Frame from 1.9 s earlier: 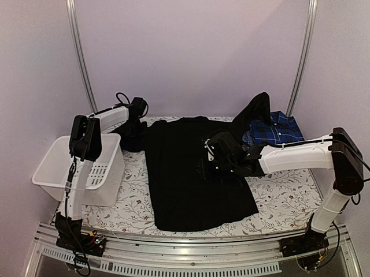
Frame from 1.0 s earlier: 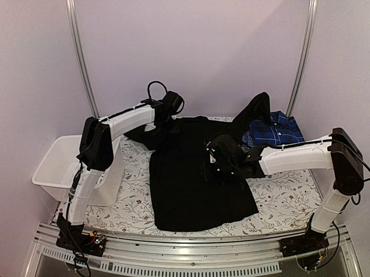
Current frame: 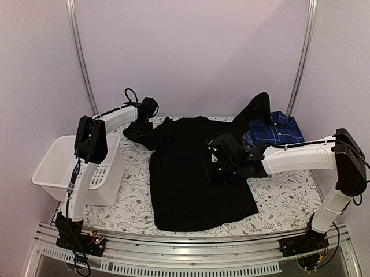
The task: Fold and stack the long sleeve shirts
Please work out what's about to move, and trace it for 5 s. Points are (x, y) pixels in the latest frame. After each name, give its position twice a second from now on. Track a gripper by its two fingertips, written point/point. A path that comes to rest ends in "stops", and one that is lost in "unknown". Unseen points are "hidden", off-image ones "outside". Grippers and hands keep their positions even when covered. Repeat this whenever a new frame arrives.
robot's left gripper: (135, 136)/(145, 136) (138, 133)/(138, 133) (158, 111)/(158, 111) (175, 140)/(175, 140) (172, 148)/(172, 148) (184, 154)/(187, 155) (175, 142)/(184, 145) (181, 149)/(194, 153) (183, 152)/(189, 154) (189, 143)/(189, 143) (199, 152)/(199, 152)
robot's right gripper: (199, 172)/(207, 171) (199, 172)/(207, 171) (200, 170)/(208, 169) (208, 161)/(217, 161) (202, 152)/(211, 151) (209, 153)/(220, 153) (208, 155)/(220, 154) (216, 154)/(230, 155) (219, 156)/(234, 156) (218, 155)/(232, 156) (213, 147)/(228, 150)

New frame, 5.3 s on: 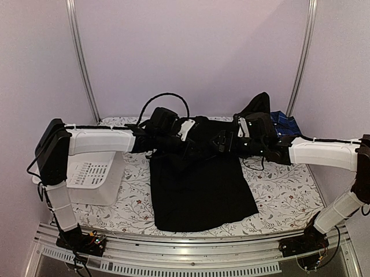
black long sleeve shirt: (201, 171) (201, 171) (201, 171) (201, 171) (201, 171) (201, 171) (200, 172) (198, 175) (191, 184) stops
robot's left gripper: (202, 153)/(202, 153) (208, 153)/(208, 153) (210, 151)/(210, 151) (207, 151)/(212, 155) (179, 164)/(189, 167) (156, 201)/(169, 204) (154, 213)/(165, 216) (157, 222)/(157, 222) (136, 230)/(138, 232) (144, 217)/(152, 219) (151, 223)/(159, 227)
robot's right gripper: (210, 142)/(227, 148) (210, 142)/(223, 153) (212, 148)/(218, 156) (215, 150)/(215, 150) (217, 135)/(217, 135) (220, 159)/(220, 159) (222, 173)/(222, 173) (220, 181)/(220, 181) (212, 192)/(212, 192) (205, 161)/(205, 161) (206, 154)/(206, 154)

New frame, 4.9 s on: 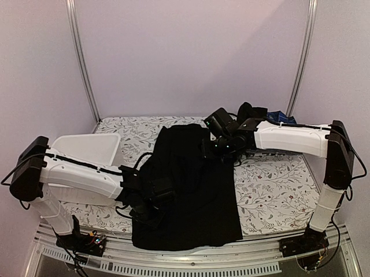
black long sleeve shirt: (191, 184) (193, 182) (194, 180) (196, 178) (197, 177) (198, 177) (198, 179) (199, 181) (199, 182) (199, 187) (199, 187)
robot's left gripper: (151, 222)/(159, 226) (154, 224)/(154, 224) (155, 215)/(155, 215) (169, 212)/(169, 212) (173, 220)/(173, 220) (171, 227)/(171, 227) (171, 235)/(171, 235) (172, 239)/(172, 239) (169, 234)/(177, 240) (162, 162)/(172, 161) (168, 145)/(173, 144)
robot's right gripper: (206, 154)/(206, 154) (206, 153)/(206, 153) (209, 125)/(209, 125) (220, 100)/(220, 100) (224, 92)/(224, 92) (223, 82)/(223, 82) (225, 97)/(225, 97) (227, 89)/(227, 89) (229, 97)/(229, 97) (230, 133)/(230, 133) (235, 141)/(235, 141)

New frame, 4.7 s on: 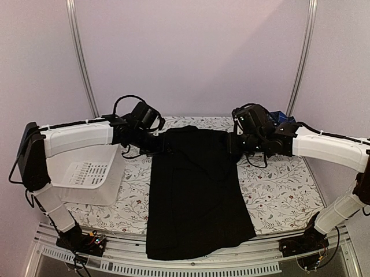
black long sleeve shirt: (198, 188) (199, 187) (199, 186) (198, 185) (194, 182) (193, 179) (194, 176) (193, 178) (193, 180) stops
robot's left gripper: (164, 152)/(172, 151) (170, 144)/(174, 143) (173, 145)/(175, 144) (176, 146)/(178, 145) (174, 140)/(177, 139) (172, 127)/(177, 125) (160, 122)/(166, 120) (140, 140)/(147, 139) (136, 159)/(144, 159) (144, 183)/(153, 185) (152, 183)/(160, 185)
robot's right gripper: (228, 143)/(228, 143) (236, 129)/(236, 129) (247, 116)/(247, 116) (236, 130)/(236, 130) (220, 142)/(220, 142) (220, 126)/(221, 126) (196, 99)/(197, 99) (167, 172)/(169, 171) (156, 188)/(167, 182) (183, 169)/(195, 167) (186, 168)/(199, 167)

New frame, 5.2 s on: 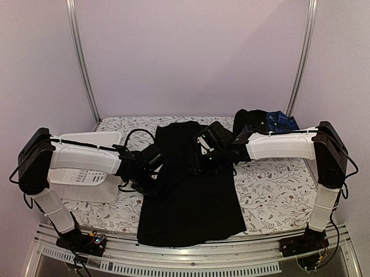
robot's left gripper: (153, 192)/(159, 194) (154, 194)/(161, 197) (157, 194)/(160, 196) (159, 192)/(159, 192) (156, 192)/(164, 196) (157, 196)/(166, 201) (159, 197)/(161, 198) (160, 195)/(160, 195) (159, 202)/(159, 202) (157, 209)/(157, 209) (158, 219)/(159, 219)
robot's right gripper: (187, 170)/(199, 169) (188, 169)/(200, 168) (189, 166)/(201, 165) (191, 165)/(204, 165) (193, 159)/(205, 159) (196, 161)/(208, 161) (196, 161)/(208, 161) (196, 161)/(208, 161) (196, 156)/(208, 156) (190, 158)/(202, 159) (190, 161)/(201, 162)

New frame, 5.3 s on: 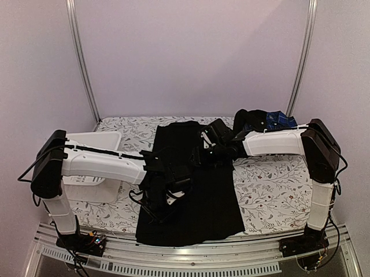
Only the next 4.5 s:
robot's left gripper: (160, 221)/(161, 222) (157, 220)/(165, 227) (160, 160)/(170, 163) (163, 140)/(171, 141) (167, 137)/(173, 137) (166, 138)/(172, 138) (167, 141)/(171, 140) (168, 140)/(168, 140) (163, 141)/(163, 141) (159, 140)/(164, 140)
robot's right gripper: (189, 161)/(201, 162) (189, 161)/(201, 161) (198, 154)/(209, 154) (208, 149)/(219, 149) (212, 153)/(224, 154) (213, 155)/(225, 156) stops

